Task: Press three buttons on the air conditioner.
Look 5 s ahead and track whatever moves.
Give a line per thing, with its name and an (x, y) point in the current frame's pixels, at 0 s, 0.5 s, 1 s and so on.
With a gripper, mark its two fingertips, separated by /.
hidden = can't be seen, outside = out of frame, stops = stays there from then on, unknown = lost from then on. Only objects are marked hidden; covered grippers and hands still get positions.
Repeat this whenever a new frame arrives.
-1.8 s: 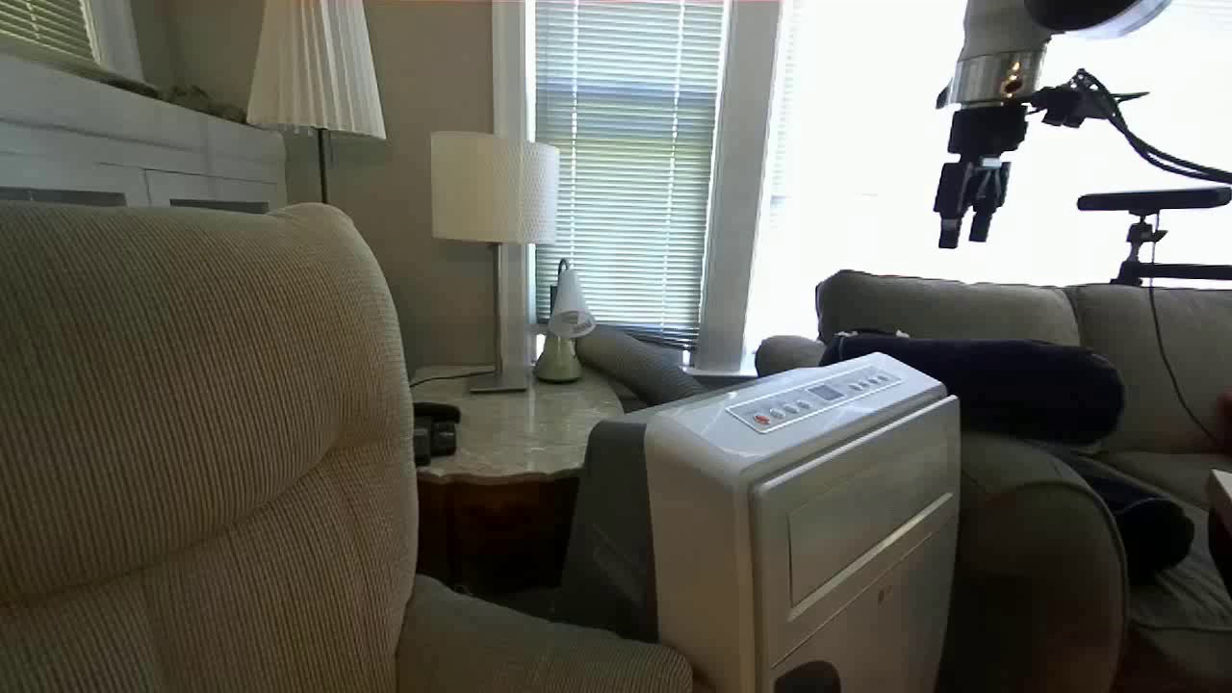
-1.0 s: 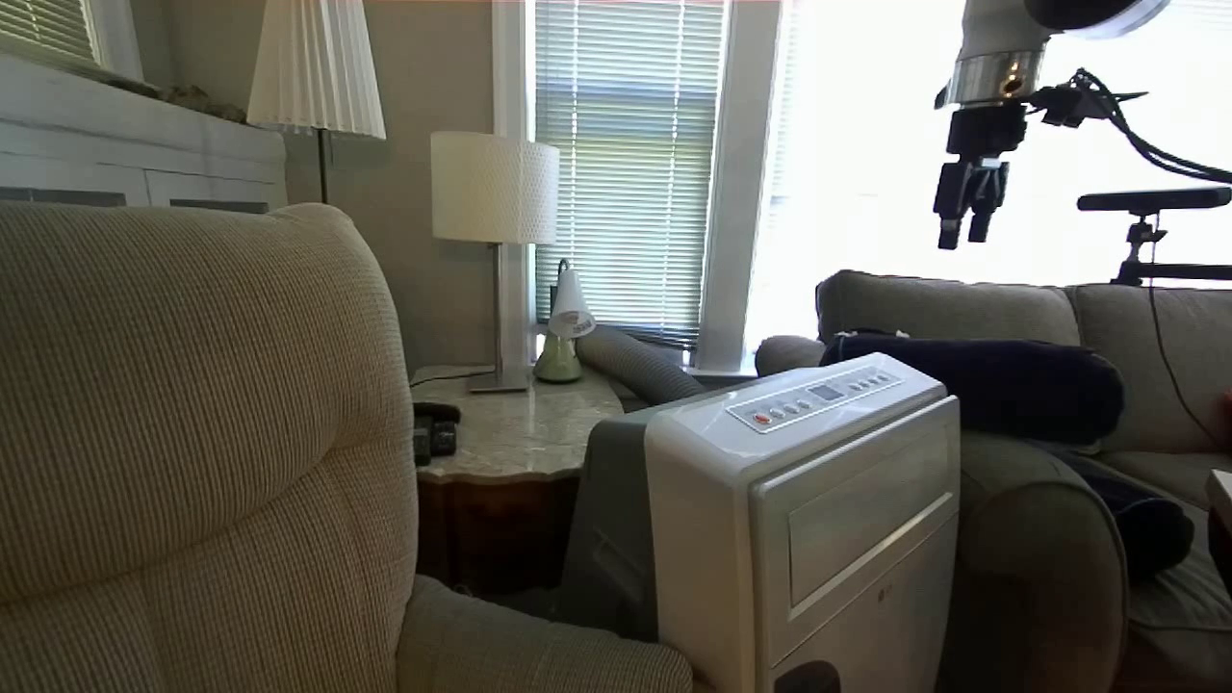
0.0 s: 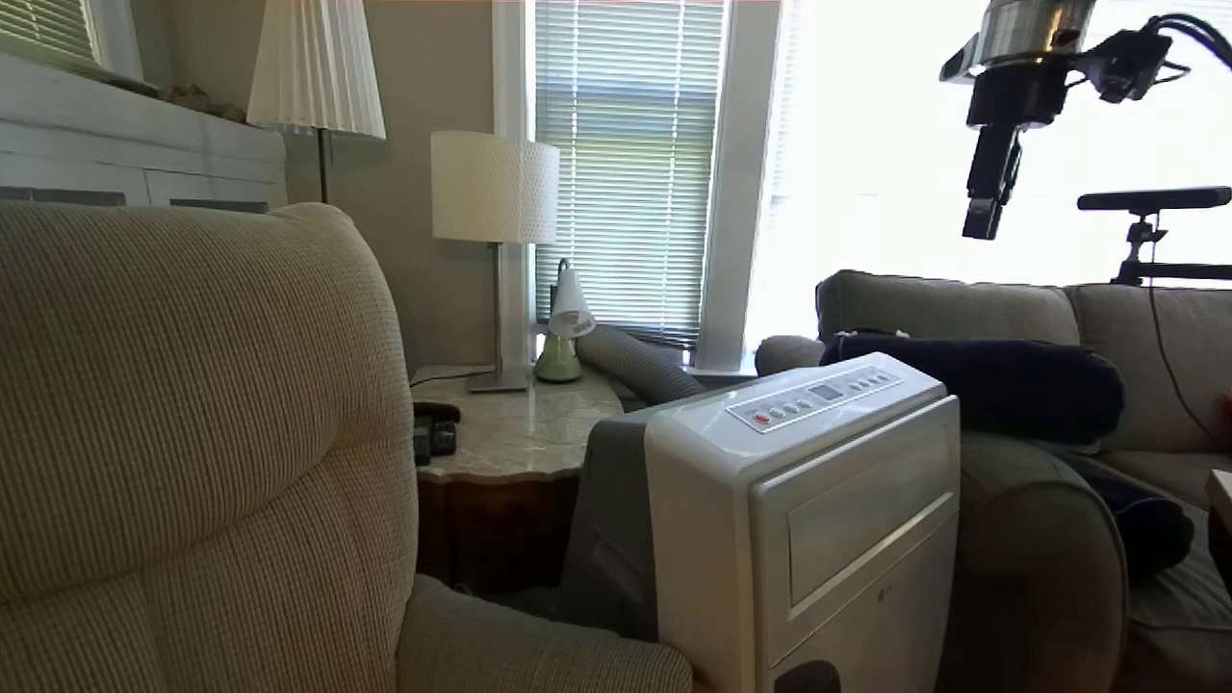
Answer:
gripper: (984, 240)/(973, 239) (987, 206)/(998, 198) (991, 173)/(1023, 158) (951, 180)/(966, 163) (897, 226)/(884, 216) (866, 266)/(842, 262) (860, 275)/(834, 274) (860, 277)/(834, 276) (860, 299)/(833, 301) (825, 325)/(811, 326) (789, 343)/(789, 343)

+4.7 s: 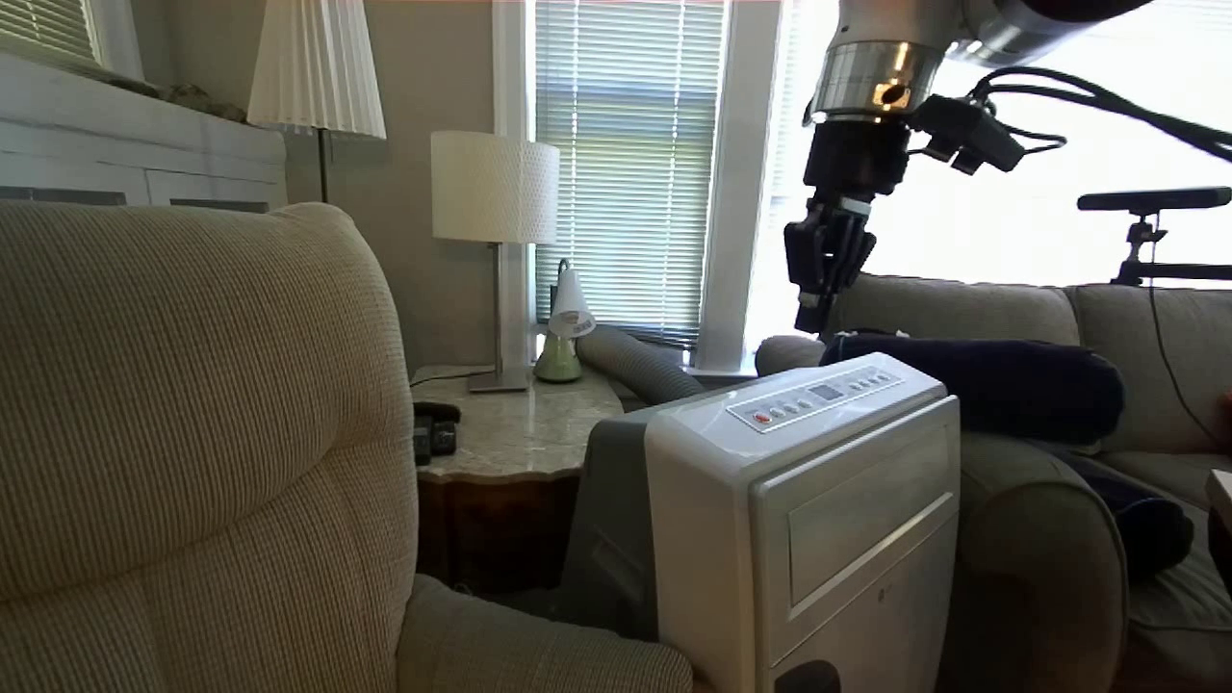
gripper: (810, 331)/(803, 332) (783, 347)/(782, 347) (775, 359)/(775, 360) (780, 369)/(779, 370) (796, 378)/(795, 378) (799, 386)/(798, 386) (800, 394)/(800, 394) (796, 400)/(796, 400) (783, 401)/(783, 402) stops

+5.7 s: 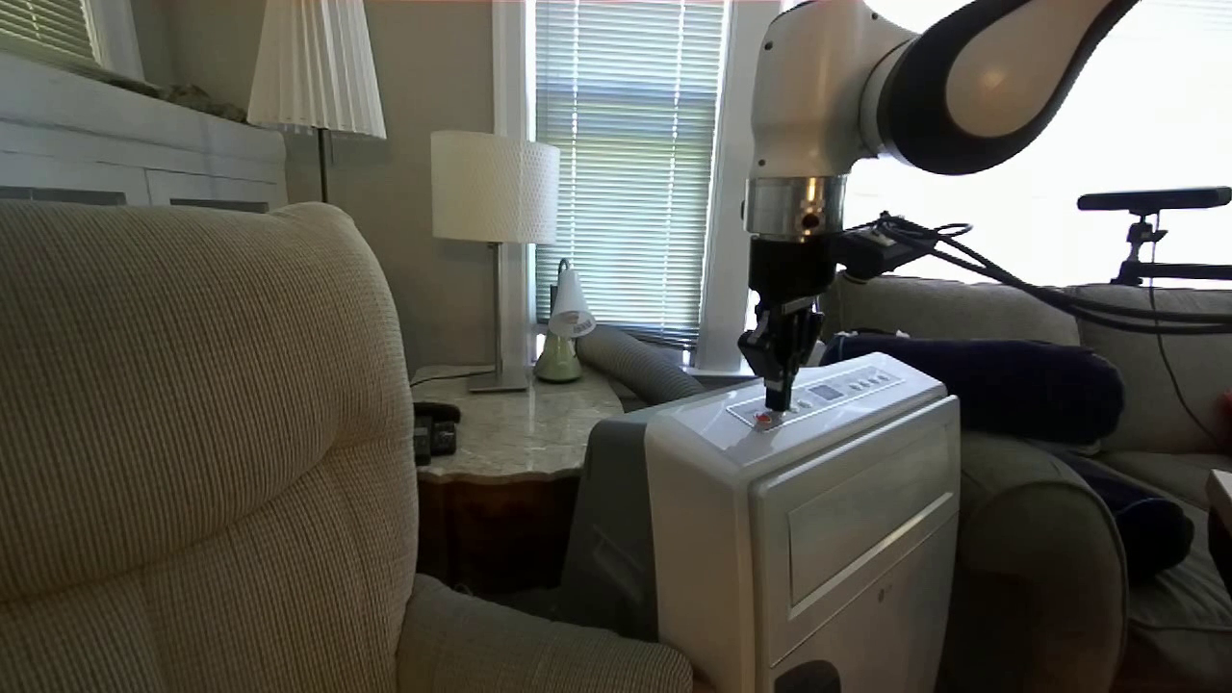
gripper: (777, 407)/(777, 408) (778, 410)/(777, 411) (777, 410)/(777, 410) (774, 379)/(773, 379) (796, 355)/(796, 356) (812, 370)/(812, 370) (814, 380)/(814, 380) (809, 387)/(809, 388) (803, 401)/(803, 402) stops

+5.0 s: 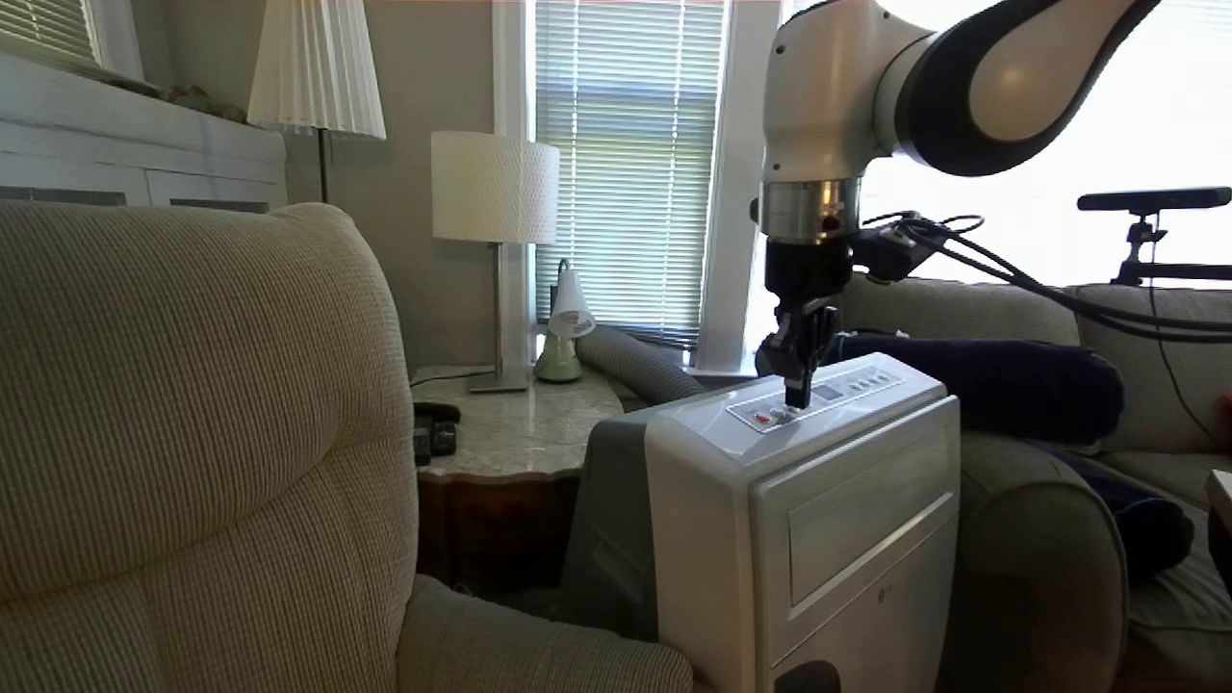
gripper: (797, 404)/(796, 404) (795, 408)/(794, 408) (792, 408)/(792, 408) (790, 399)/(789, 399) (792, 389)/(792, 390) (810, 385)/(809, 386) (824, 396)/(824, 396) stops

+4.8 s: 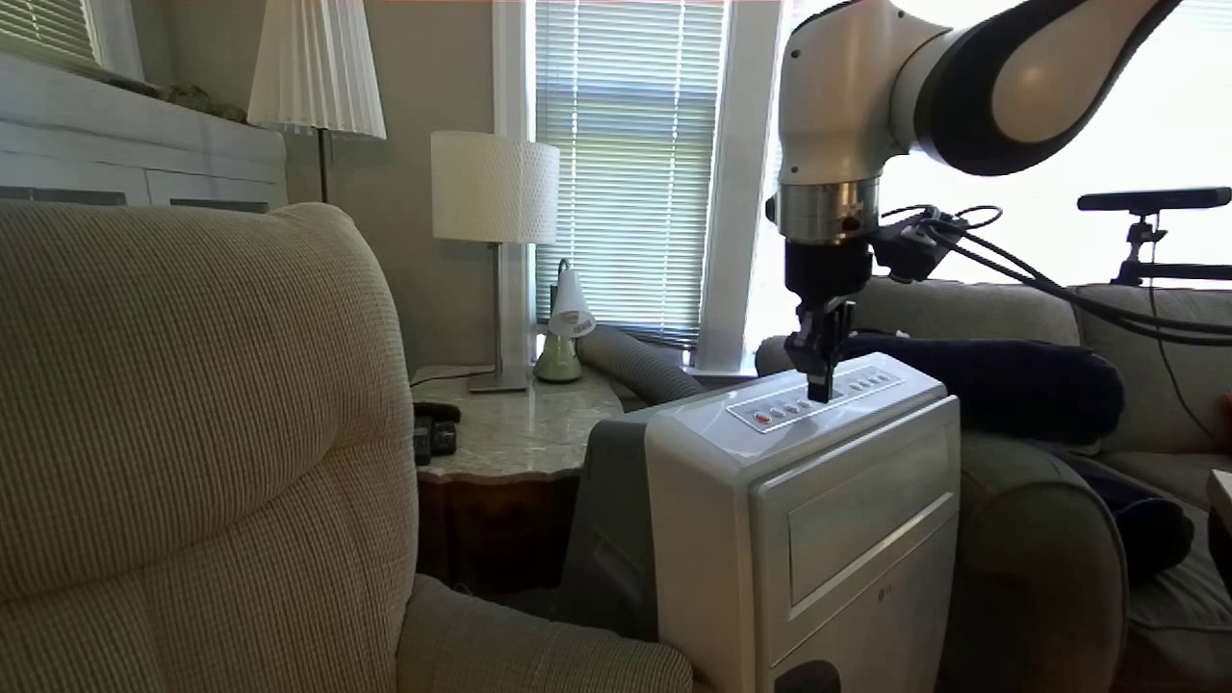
gripper: (819, 398)/(819, 399) (818, 405)/(818, 405) (812, 403)/(812, 403) (809, 404)/(808, 404) (809, 404)/(808, 405) (808, 403)/(808, 404) (805, 391)/(805, 391) (809, 383)/(809, 384) (815, 378)/(815, 379) (818, 360)/(814, 363) (851, 298)/(828, 316)

